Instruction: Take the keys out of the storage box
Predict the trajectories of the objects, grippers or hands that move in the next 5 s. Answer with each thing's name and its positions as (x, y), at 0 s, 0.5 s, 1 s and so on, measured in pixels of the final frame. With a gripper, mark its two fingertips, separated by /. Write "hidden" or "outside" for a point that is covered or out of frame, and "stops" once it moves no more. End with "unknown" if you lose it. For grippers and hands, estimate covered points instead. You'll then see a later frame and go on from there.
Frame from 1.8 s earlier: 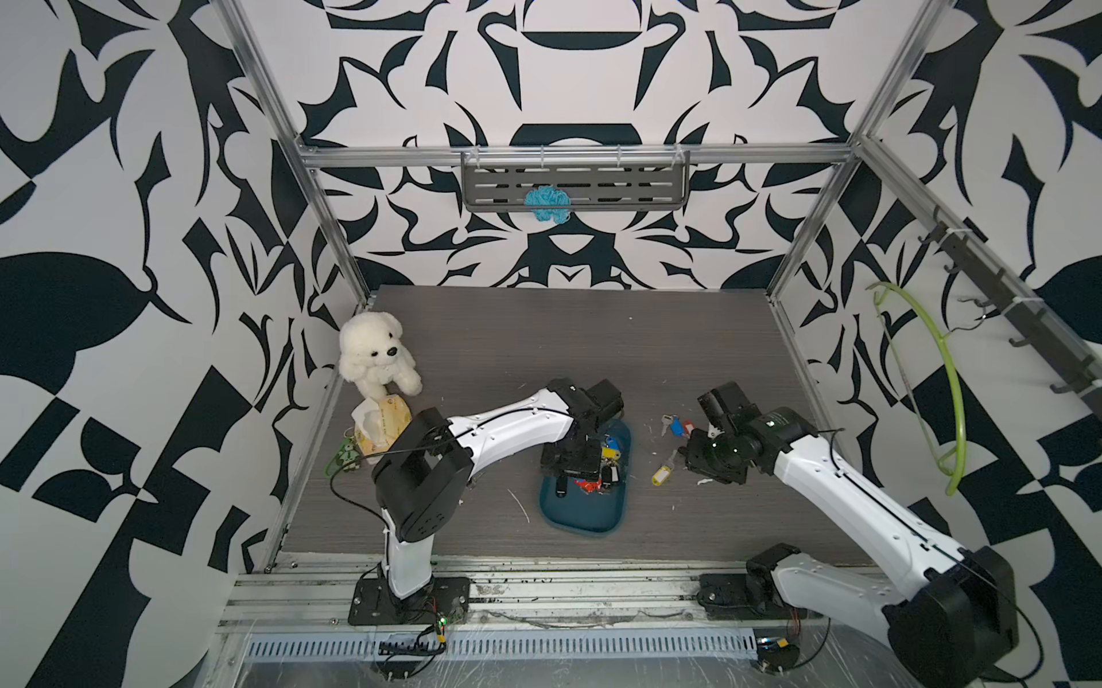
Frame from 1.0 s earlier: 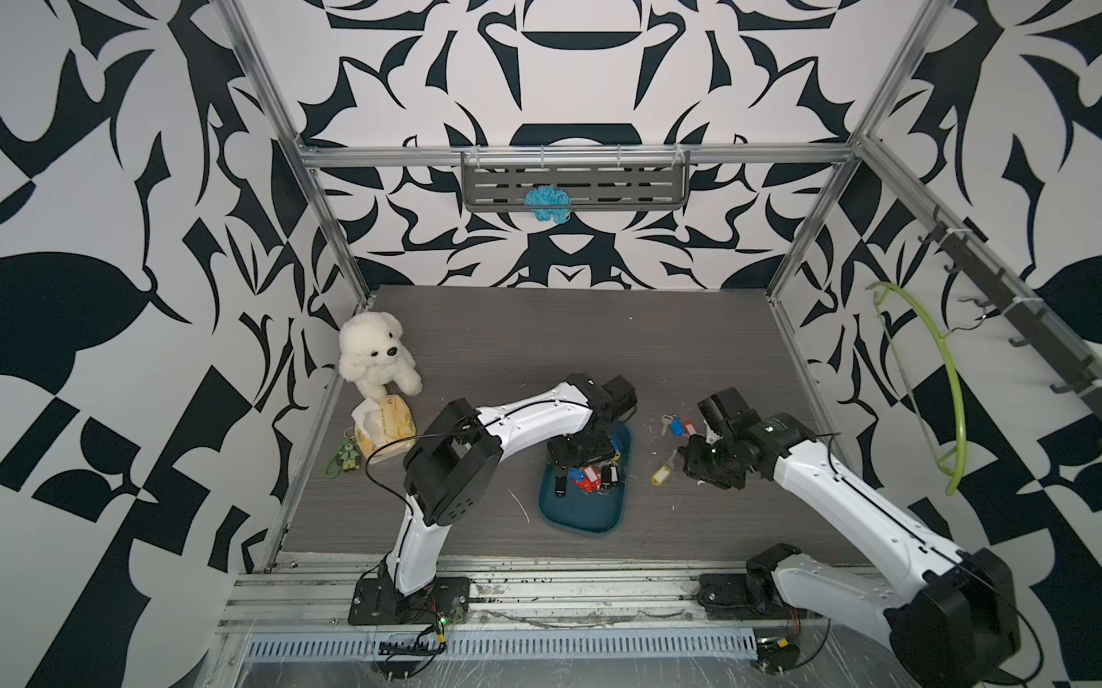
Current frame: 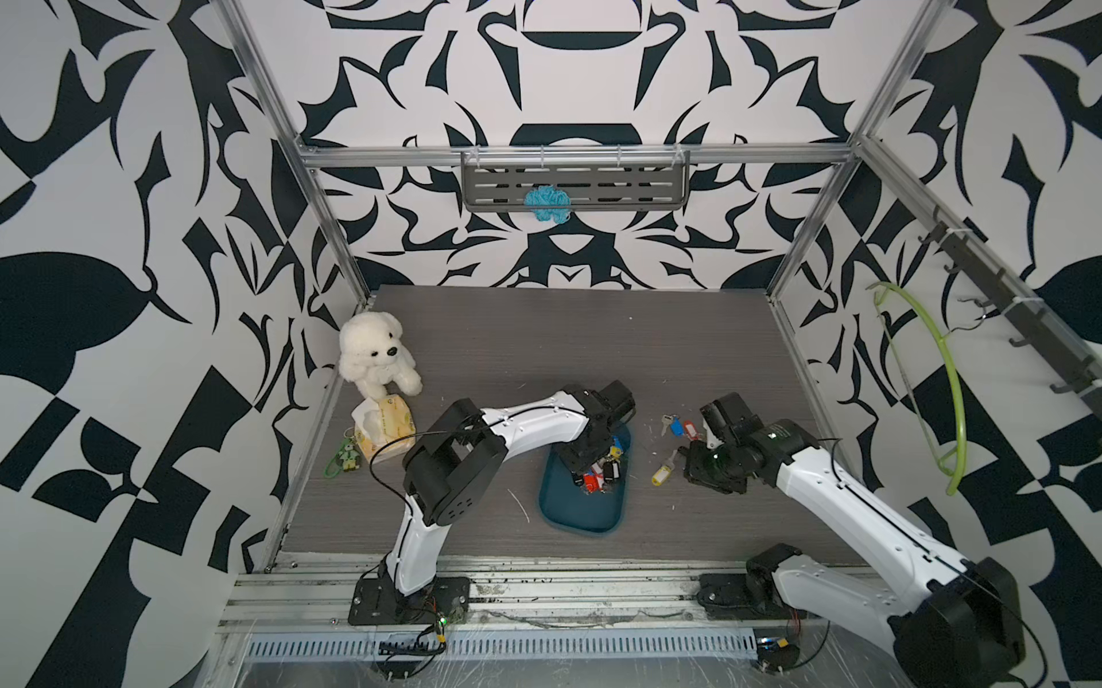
robot's left gripper: (581, 468)/(593, 459) (592, 467)/(598, 464) (588, 468)/(595, 466) (575, 477)/(594, 468) (581, 470)/(589, 466) (581, 468)/(583, 467) (582, 454)/(584, 453) (570, 417)/(572, 417) (481, 422)/(483, 421) (482, 423)/(484, 422) (466, 434)/(499, 414)
robot's right gripper: (682, 471)/(695, 476) (682, 471)/(695, 476) (682, 471)/(694, 476) (682, 472)/(694, 476) (682, 472)/(695, 477) (682, 472)/(695, 477) (682, 472)/(694, 477) (681, 473)/(694, 477) (682, 471)/(695, 476) (674, 462)/(691, 469) (637, 463)/(658, 467)

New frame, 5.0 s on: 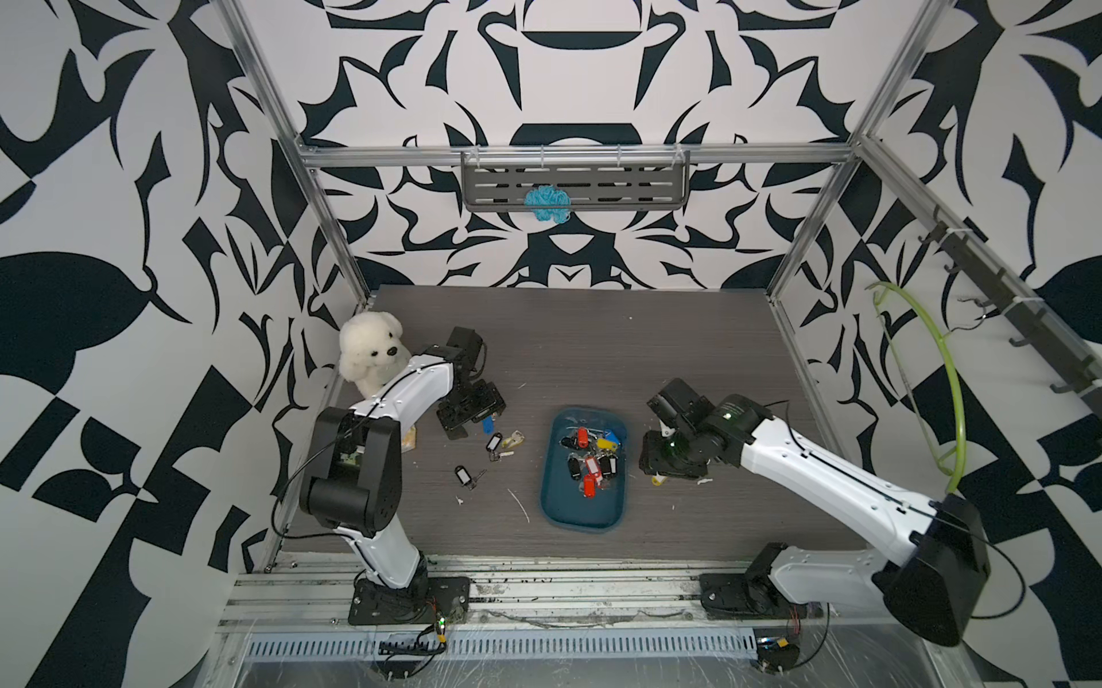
robot's left gripper: (466, 434)/(499, 414) (452, 437)/(484, 414) (455, 446)/(487, 422) (458, 448)/(489, 425) (459, 453)/(490, 430) (460, 455)/(491, 432) (461, 455)/(492, 432) stops
robot's right gripper: (637, 463)/(658, 467) (586, 462)/(606, 462) (571, 457)/(584, 457) (585, 463)/(597, 464) (589, 474)/(604, 475) (589, 486)/(604, 486) (591, 488)/(599, 488) (594, 489)/(600, 489) (598, 474)/(603, 475) (598, 452)/(599, 452) (587, 468)/(604, 468)

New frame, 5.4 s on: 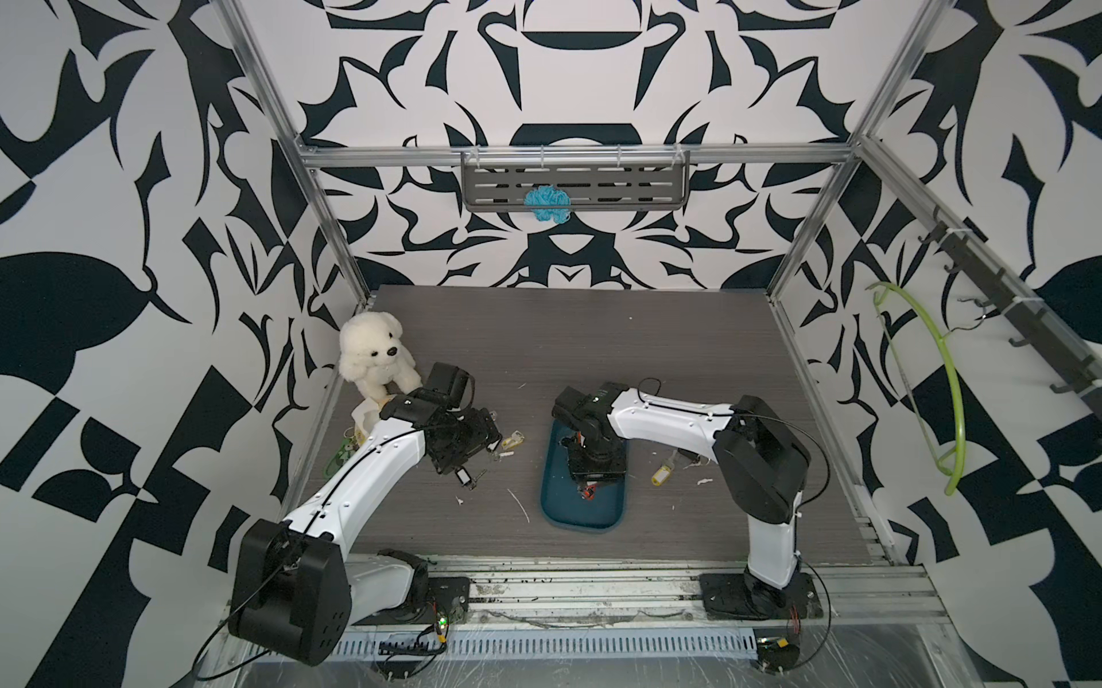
key with white-labelled red tag: hidden hidden (598, 486) (607, 464) (636, 435) (657, 427) stops
robot's left gripper: (467, 459)/(499, 437) (467, 459)/(499, 438) (467, 459)/(499, 438) (466, 459)/(498, 438) (470, 450)/(503, 431) (477, 446)/(511, 430) (491, 437)/(527, 426) (552, 433)/(588, 435) (580, 464)/(613, 472) (579, 498)/(610, 507) (581, 506)/(606, 512)
robot's right gripper: (580, 483)/(595, 483) (579, 484)/(587, 485) (583, 483)/(583, 483) (591, 463)/(591, 463) (644, 417)/(644, 417) (655, 417)/(655, 417) (643, 405)/(666, 411) (683, 418)/(694, 422) (687, 445)/(697, 449) stops

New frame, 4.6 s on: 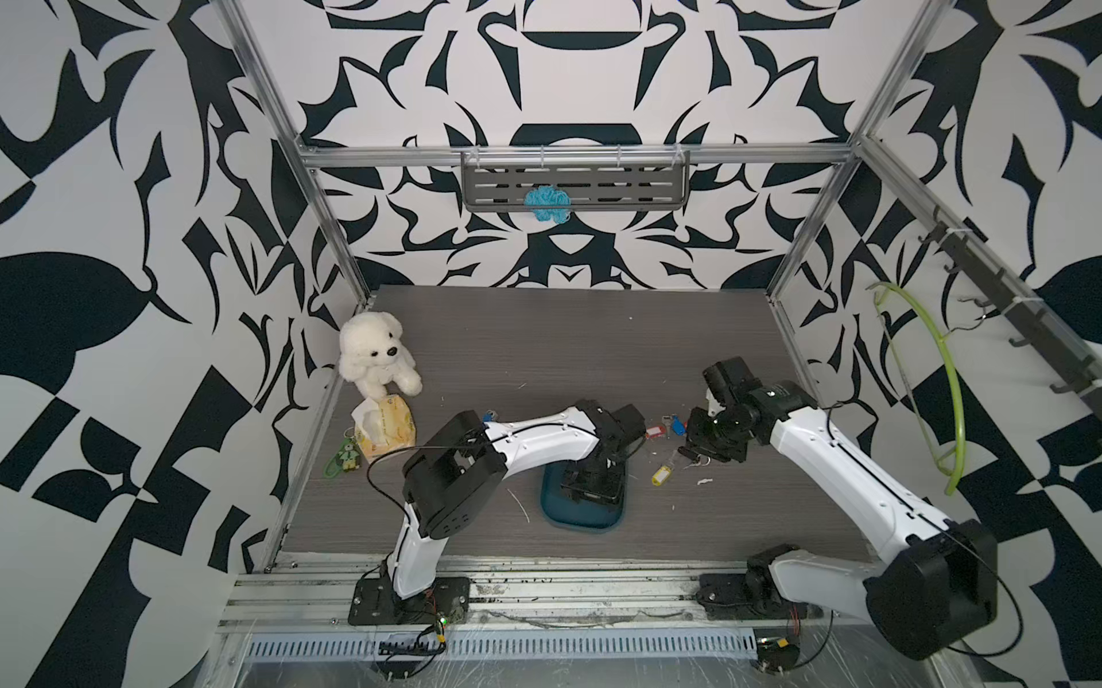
key with red tag: hidden hidden hidden (596, 494) hidden hidden hidden hidden (601, 492) (602, 476) (537, 443)
robot's left gripper: (578, 501)/(610, 509) (583, 507)/(604, 512) (591, 506)/(591, 506) (585, 493)/(597, 496) (578, 507)/(600, 501) (587, 504)/(604, 496) (588, 501)/(603, 493) (588, 503)/(598, 497) (593, 501)/(594, 500) (595, 465)/(596, 464) (537, 428)/(538, 428)
robot's right gripper: (684, 443)/(695, 447) (684, 443)/(695, 447) (683, 443)/(693, 447) (682, 445)/(692, 449) (679, 447)/(691, 453) (679, 453)/(690, 458) (675, 456)/(686, 460) stops

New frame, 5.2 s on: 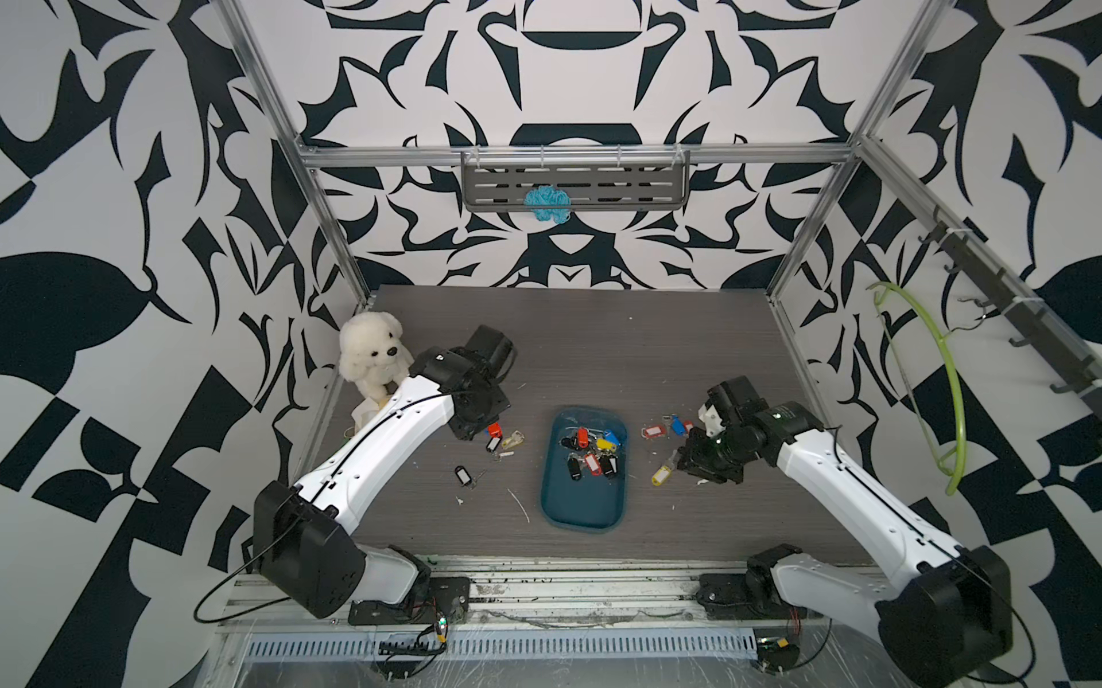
key with red tag: (494, 428) (474, 437) (465, 451) stops
robot's left gripper: (486, 421)/(487, 420) (467, 437)/(468, 436) (448, 446)/(488, 422) (442, 426)/(479, 403) (444, 438)/(480, 415) (445, 440)/(482, 418) stops
robot's right gripper: (676, 464)/(685, 468) (673, 462)/(682, 466) (655, 457)/(672, 463) (611, 455)/(624, 458) (572, 452)/(584, 454) (557, 444)/(572, 449) (560, 448)/(573, 455) (562, 448)/(574, 453) (557, 460)/(569, 465) (562, 462)/(575, 467) (568, 435)/(581, 437)

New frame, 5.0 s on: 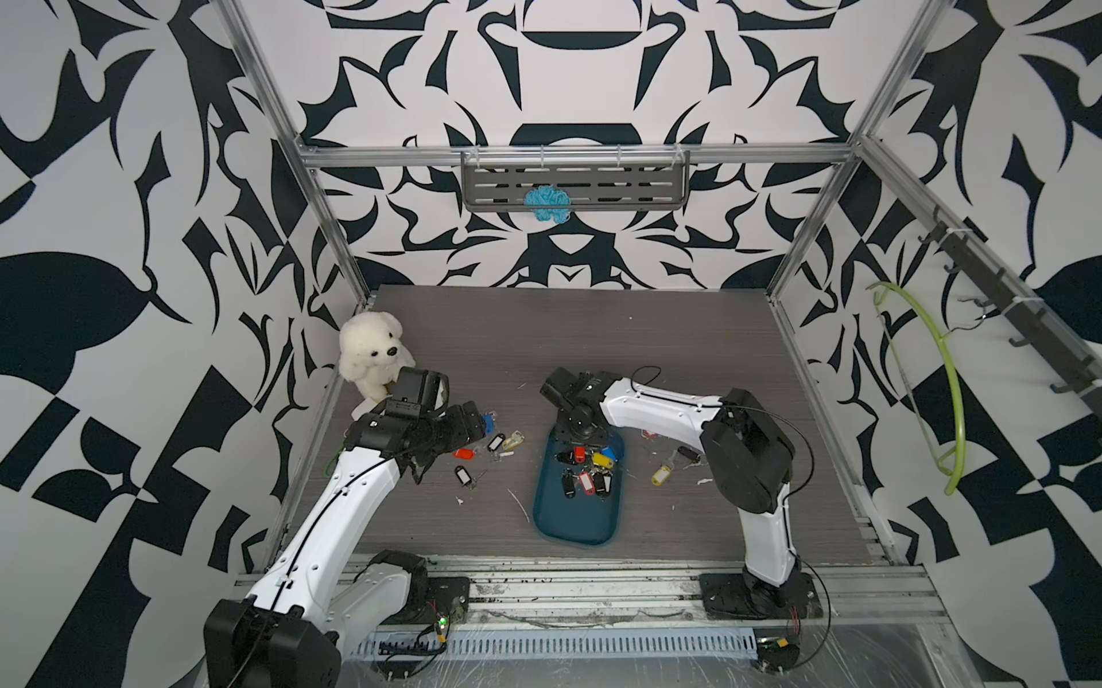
teal storage box: (579, 483) (584, 461) stops
key with black tag: (568, 483) (572, 461) stops
robot's right gripper: (568, 435)/(581, 437) (564, 402)/(579, 403) (593, 451)/(615, 452) (576, 463)/(597, 461) (582, 458)/(603, 458) (582, 453)/(604, 456) (582, 454)/(606, 457) (582, 449)/(607, 452) (586, 461)/(605, 462) (593, 458)/(594, 458) (595, 457)/(595, 457)

